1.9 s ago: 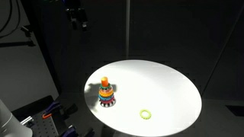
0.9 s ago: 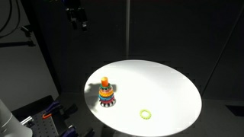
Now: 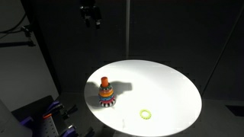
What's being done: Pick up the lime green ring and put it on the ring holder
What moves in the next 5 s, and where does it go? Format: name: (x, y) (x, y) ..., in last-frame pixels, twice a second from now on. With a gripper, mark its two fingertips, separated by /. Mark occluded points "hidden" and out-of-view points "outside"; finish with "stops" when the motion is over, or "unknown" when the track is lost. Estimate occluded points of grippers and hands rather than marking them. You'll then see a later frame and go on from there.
gripper: (98, 29)/(89, 28) (111, 35)/(102, 32) (115, 47)/(106, 44) (119, 54)/(110, 51) (119, 54)/(110, 51) (126, 59)/(118, 56) (133, 73)/(125, 68) (137, 89)/(129, 82) (138, 100)/(131, 91) (140, 102)/(133, 93) (140, 102)/(133, 93)

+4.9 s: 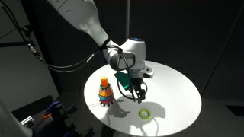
lime green ring: (145, 114) (145, 114) (145, 114) (145, 114) (145, 113) (144, 110) (144, 105) (135, 91) (125, 78) (115, 73) (109, 72)
gripper: (140, 102)/(132, 93) (141, 106)/(133, 97) (143, 111)/(136, 101) (145, 114)/(137, 104) (144, 113)/(138, 105) (143, 108)/(141, 106) (142, 102)/(140, 101) (135, 89)/(133, 87) (123, 77)/(121, 76) (113, 72)/(112, 71) (107, 71)/(106, 70)

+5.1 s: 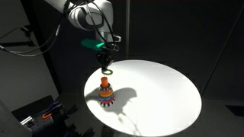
lime green ring: (107, 72) (103, 73) (104, 74) (106, 75) (106, 76) (104, 78) stops
gripper: (105, 71)/(104, 70) (101, 73)/(99, 72) (102, 74)/(100, 73) (103, 74)/(102, 73) (103, 76)/(101, 75) (102, 77)/(100, 77) (102, 78)/(100, 77) (103, 78)/(101, 77) (104, 78)/(101, 77) (106, 80)/(98, 76) (107, 80)/(97, 75)

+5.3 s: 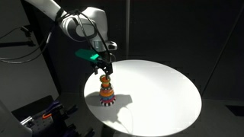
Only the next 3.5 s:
lime green ring: (105, 79) (105, 78) (105, 79) (105, 78) (104, 78) (104, 82) (104, 84) (104, 84)
gripper: (107, 80)/(97, 75) (106, 79)/(96, 73) (105, 77)/(95, 71) (104, 76)/(94, 70) (102, 76)/(96, 73) (100, 74)/(100, 74) (101, 75)/(98, 73) (106, 76)/(96, 72)

